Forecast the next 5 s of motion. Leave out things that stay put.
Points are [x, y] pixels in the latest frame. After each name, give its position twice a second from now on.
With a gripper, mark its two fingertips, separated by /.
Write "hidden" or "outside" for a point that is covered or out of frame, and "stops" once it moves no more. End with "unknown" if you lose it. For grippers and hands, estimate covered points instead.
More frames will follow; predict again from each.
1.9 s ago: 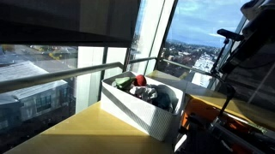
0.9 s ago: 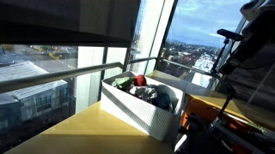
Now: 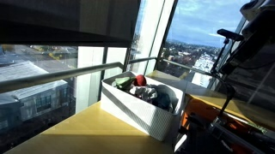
red plush radish with green leaves: [132, 82] [132, 82] [132, 82] [132, 82] [132, 82] [132, 82] [130, 83] [129, 80] [122, 82] [115, 100] [114, 127]
gripper: [221, 73]/[224, 73] [221, 73]/[224, 73] [221, 73]/[224, 72] [199, 51]/[196, 46] [171, 50]/[163, 48] [152, 63]/[143, 62] [144, 79]/[135, 80] [138, 78]/[133, 78] [134, 61]/[131, 60] [126, 94]/[122, 96] [136, 81]/[123, 80]

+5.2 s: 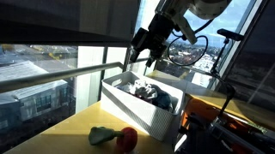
white towel: [143, 89] [143, 89] [142, 90] [141, 90] [141, 79] [139, 56] [126, 7] hidden hidden [105, 66] [102, 103]
pink cloth: [140, 98] [140, 98] [140, 98] [140, 98] [142, 93] [140, 81] [136, 32] hidden hidden [111, 104] [120, 130]
dark blue garment: [156, 101] [156, 101] [156, 101] [155, 101] [153, 99] [149, 95] [140, 72] [113, 72] [98, 87] [121, 131] [124, 137]
gripper: [147, 67]/[133, 63] [161, 72]/[151, 71] [155, 91]/[144, 92] [147, 98]/[141, 99] [148, 81]/[146, 81] [148, 56]/[146, 55] outside outside outside [120, 61]/[115, 61] [122, 94]/[118, 96]

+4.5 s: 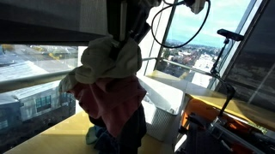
white towel: [105, 63] [102, 101] [96, 135] [80, 145] stops
pink cloth: [110, 102] [119, 128] [127, 151] hidden hidden hidden hidden hidden hidden hidden hidden
dark blue garment: [120, 130] [124, 137] [126, 141] [120, 138] stops
purple checkered garment: [134, 97] [134, 97] [134, 97] [134, 97] [134, 97] [133, 97] [133, 98] [132, 97] [129, 90] [123, 70] [107, 64]
gripper: [119, 57]/[114, 57] [123, 92]/[119, 94] [117, 112]/[107, 120] [134, 66]/[120, 66] [150, 65]/[140, 65] [145, 84]/[136, 86] [140, 97]/[131, 100] [132, 100]/[127, 102] [129, 88]/[126, 89] [133, 50]/[129, 49] outside

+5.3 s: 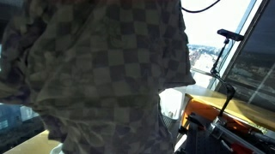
purple checkered garment: [101, 77] [105, 111] [95, 139] stops
peach garment: hidden hidden [139, 107] [139, 107] [139, 107] [139, 107] [139, 107] [139, 107] [139, 109] [139, 103] [136, 78]
gripper: outside [126, 65]/[122, 66] [120, 79]/[109, 86] [141, 53]/[130, 52] [161, 76]/[153, 77] [158, 89]/[149, 91] [154, 98]/[144, 100] [146, 107]/[137, 111] [140, 111]/[136, 113] [137, 100]/[137, 101] [139, 58]/[139, 58]

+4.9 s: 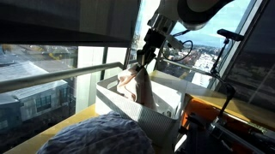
peach garment: [136, 88] [134, 50] [123, 51] [124, 58] [110, 81] [101, 110] [98, 128] [97, 129] stops
gripper: [139, 71]/[138, 72] [141, 13]/[140, 13] outside outside [111, 27]/[110, 27] [105, 75]/[103, 76] [119, 64]/[109, 70] [154, 53]/[143, 58] [171, 79]/[163, 85] [172, 91]/[164, 98] [170, 99]/[162, 107]

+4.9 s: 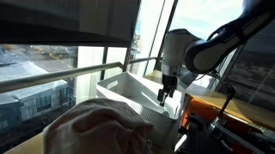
peach garment: [97, 130] [97, 130] [97, 130] [97, 130] [97, 130] [97, 130] [97, 130] [96, 133] [93, 139] [90, 139] [90, 138]
small light grey cloth: [165, 115] [165, 115] [165, 115] [164, 115] [160, 111] [148, 86] [131, 84] [117, 103] [110, 123] [108, 119] [108, 114]
gripper: [170, 97]/[162, 106] [168, 102]/[160, 111] [168, 105]/[160, 114] [167, 110]/[163, 114] [161, 111]/[160, 112] [148, 87]/[147, 87] [131, 62]/[130, 62] [112, 103]/[112, 104] [102, 131]/[101, 132] [105, 119]/[98, 126] [109, 83]/[89, 93]

